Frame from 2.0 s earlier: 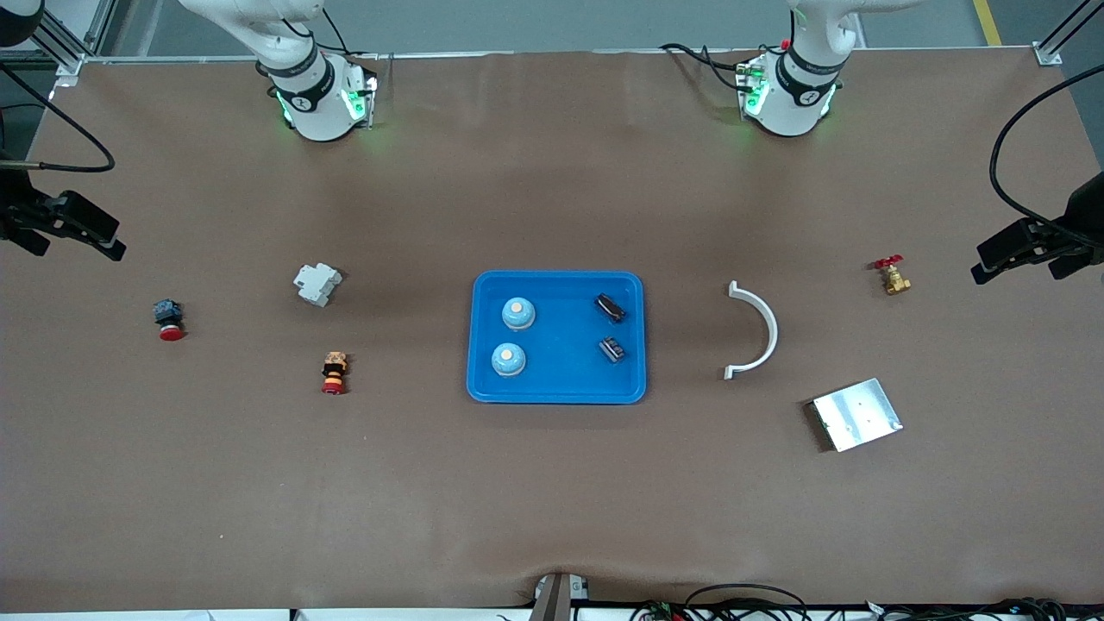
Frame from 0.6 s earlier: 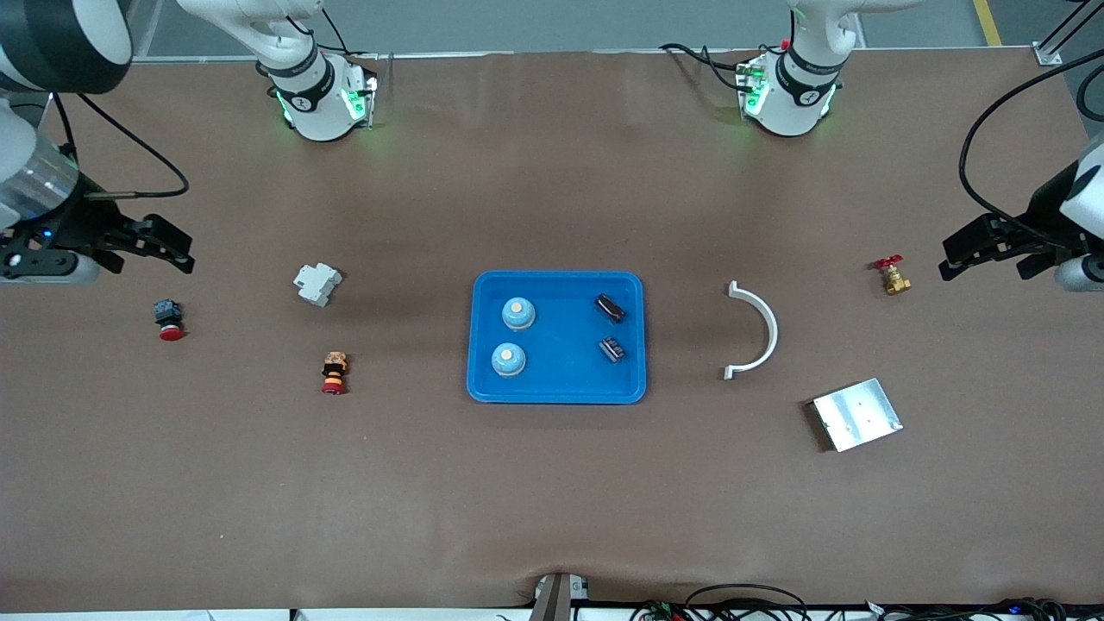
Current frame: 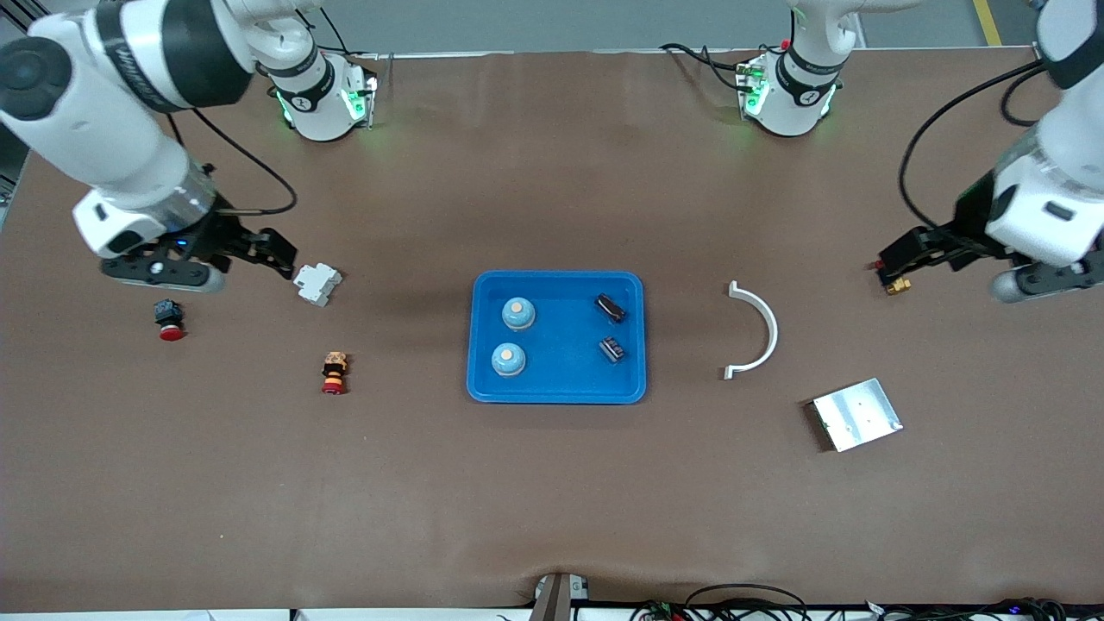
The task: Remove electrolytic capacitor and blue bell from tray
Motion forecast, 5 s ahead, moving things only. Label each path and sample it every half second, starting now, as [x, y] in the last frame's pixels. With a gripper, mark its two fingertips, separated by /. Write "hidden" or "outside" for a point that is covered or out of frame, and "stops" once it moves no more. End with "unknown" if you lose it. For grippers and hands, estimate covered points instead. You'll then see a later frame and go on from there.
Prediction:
robot's left gripper: [887, 279]/[951, 266] [791, 300]/[847, 280] [690, 318]/[742, 299] [642, 319]/[688, 294] [621, 354]/[656, 321] [610, 378]/[639, 342] [601, 371]/[630, 338] [596, 366]/[626, 333] stops
robot's right gripper: [227, 268]/[286, 273] [325, 291]/[377, 301] [386, 301]/[435, 315] [407, 303]/[454, 320] [435, 299]/[479, 317] [447, 298]/[490, 317] [473, 292]/[514, 311] [486, 293]/[524, 313] [493, 294]/[531, 314] [502, 298]/[538, 317] [508, 305]/[533, 317]

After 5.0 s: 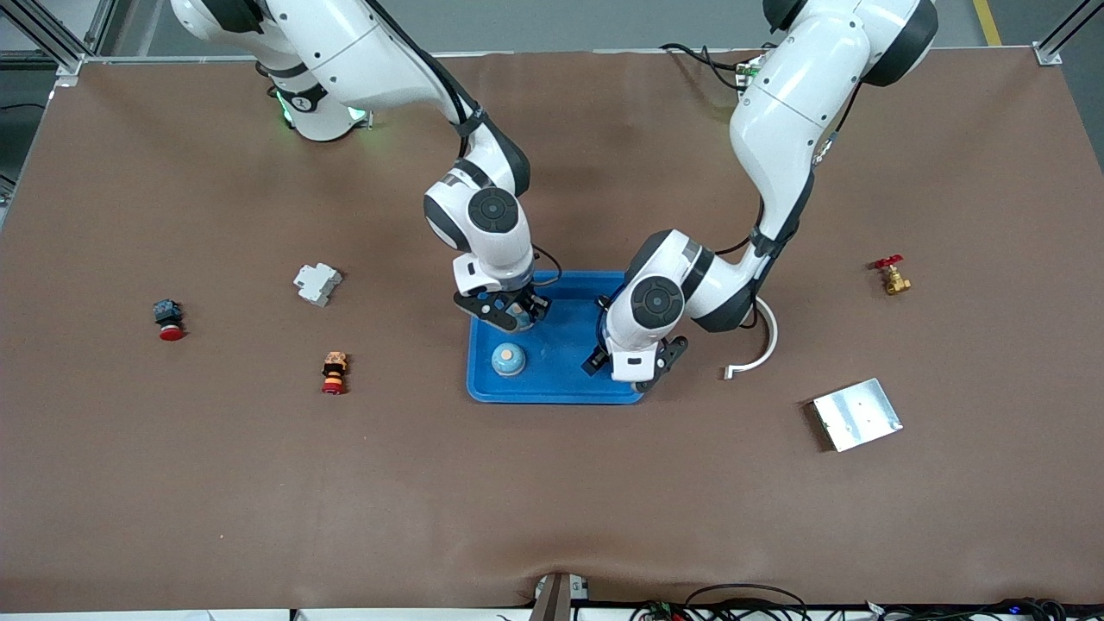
blue bell: [518, 312] [507, 317] [427, 317] [347, 316] [276, 303] [210, 282] [174, 270] [173, 264] [193, 259] [207, 258] [215, 260]
robot's left gripper: [593, 363]/[622, 331] [596, 362]/[619, 334] [602, 357]/[611, 346] [608, 371]/[618, 359] [639, 376]/[651, 364] [704, 344]/[720, 338] [771, 315]/[788, 313] [800, 308]/[818, 310] [801, 318]/[819, 322] stops
robot's right gripper: [508, 305]/[533, 317] [491, 309]/[518, 322] [417, 322]/[448, 333] [323, 321]/[359, 326] [262, 289]/[299, 291] [192, 271]/[229, 267] [140, 271]/[175, 263] [164, 259]/[195, 251] [184, 253]/[214, 247] [194, 259]/[223, 254] [199, 261]/[228, 255]

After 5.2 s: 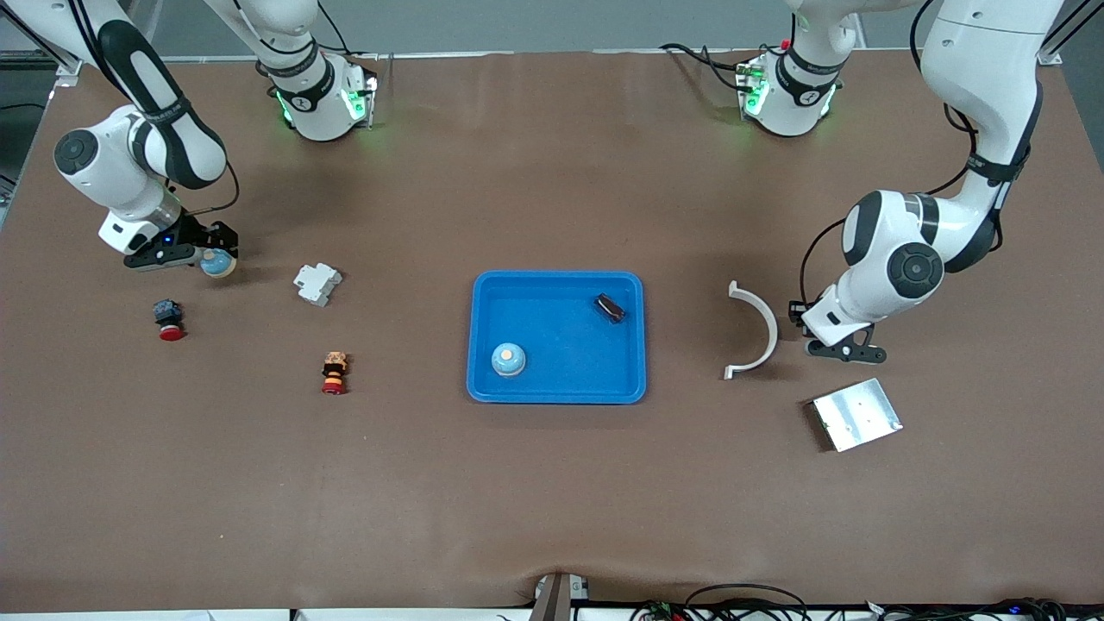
robot's left gripper: [800, 323]/[817, 325] [799, 321]/[815, 323] [799, 324]/[816, 325] [796, 330]/[812, 332] [794, 332]/[810, 333] [791, 331]/[815, 334] [789, 331]/[826, 334] [787, 331]/[831, 335] [791, 326]/[836, 330] [777, 329]/[823, 323] [749, 339]/[791, 320]
robot's right gripper: [193, 262]/[232, 254] [202, 278]/[245, 268] [203, 301]/[247, 289] [240, 313]/[287, 307] [302, 309]/[350, 312] [396, 290]/[442, 302] [440, 313]/[485, 329] [471, 328]/[513, 347] [470, 334]/[512, 352] [481, 333]/[522, 352] [485, 335]/[524, 356]

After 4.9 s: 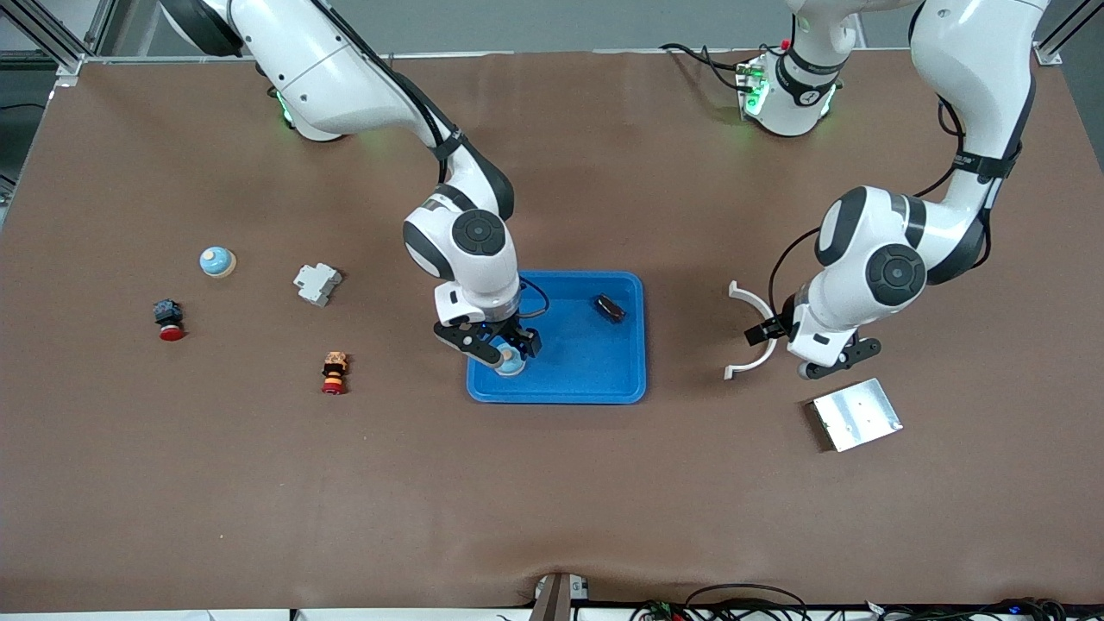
blue bell: [507, 359] [507, 359] [507, 359] [507, 359] [497, 358] [445, 353] [394, 348] [348, 344] [326, 349] [307, 354] [301, 354]
robot's left gripper: [754, 338]/[797, 320] [716, 344]/[752, 316] [664, 335]/[696, 302] [624, 327]/[654, 294] [597, 324]/[624, 290] [595, 324]/[623, 291] [592, 325]/[618, 292] [590, 327]/[617, 294] [594, 330]/[620, 297] [593, 334]/[617, 302] [599, 326]/[608, 313]
robot's right gripper: [484, 335]/[524, 356] [481, 340]/[520, 361] [489, 342]/[526, 364] [495, 350]/[521, 365] [493, 353]/[518, 367] [476, 349]/[503, 364] [404, 341]/[436, 354] [319, 330]/[355, 339] [291, 339]/[326, 345] [295, 349]/[327, 352] [282, 350]/[314, 352]

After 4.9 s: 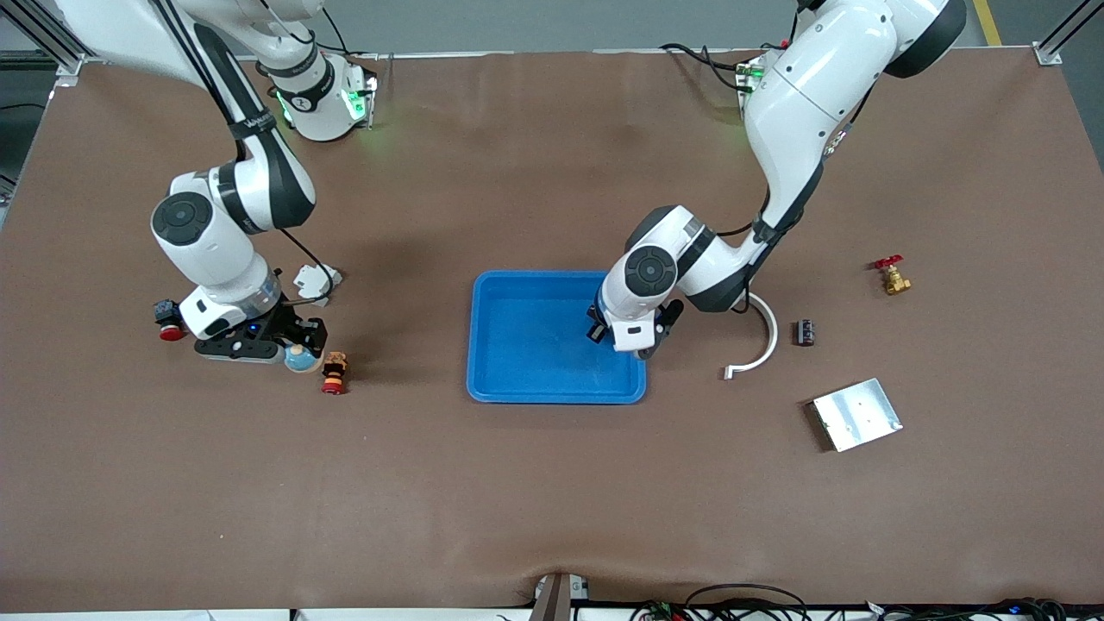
robot's left gripper: [599, 327]/[609, 312] [608, 338]/[617, 325] [650, 346]/[660, 332] [698, 331]/[716, 324] [741, 325]/[760, 323] [742, 336]/[761, 336] [733, 333]/[751, 334] [724, 336]/[741, 337] [721, 337]/[737, 338] stops
robot's right gripper: [284, 351]/[316, 354] [289, 343]/[319, 345] [283, 343]/[312, 346] [291, 344]/[318, 346] [293, 345]/[320, 347] [292, 346]/[320, 348] [284, 347]/[326, 350] [254, 345]/[302, 349] [204, 358]/[259, 363] [162, 358]/[222, 361] [113, 342]/[182, 342]

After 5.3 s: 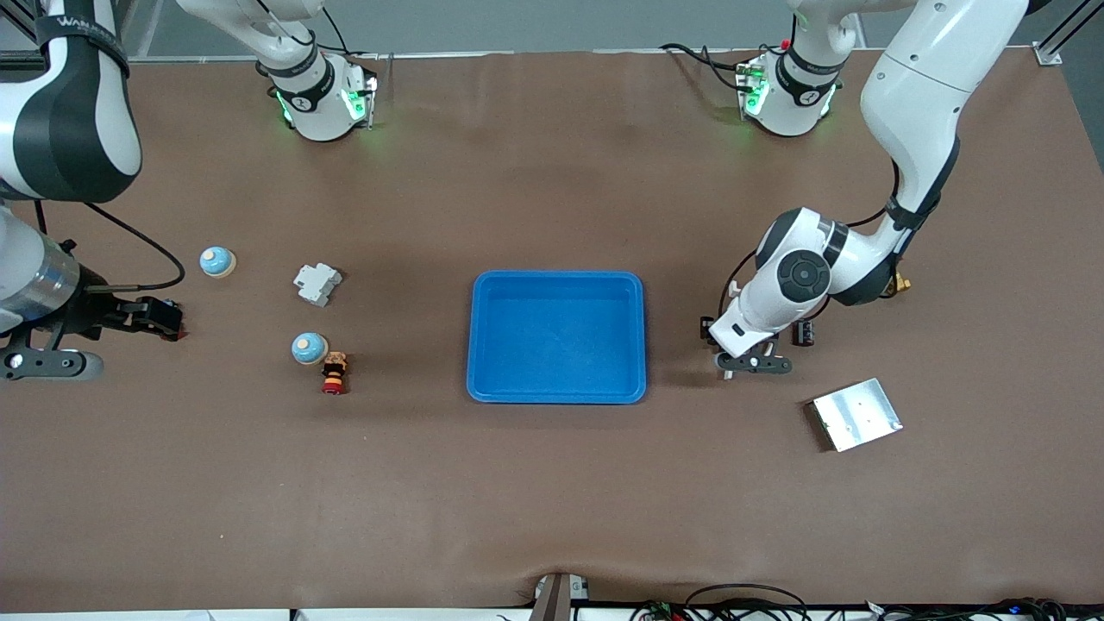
robot's left gripper: [711, 340]/[735, 342] [704, 340]/[748, 343] [717, 342]/[764, 344] [797, 338]/[849, 340] [897, 320]/[955, 321] [941, 281]/[1005, 279] [975, 271]/[1044, 267] [981, 273]/[1051, 270] [975, 276]/[1043, 273] [972, 276]/[1040, 274] [962, 279]/[1031, 275]
robot's right gripper: [102, 334]/[173, 335] [90, 306]/[161, 308] [78, 296]/[146, 297] [67, 287]/[136, 288] [72, 287]/[139, 288] [66, 285]/[133, 287] [65, 285]/[131, 288] [65, 285]/[131, 288] [67, 285]/[134, 287] [57, 280]/[127, 283] [57, 281]/[128, 283]

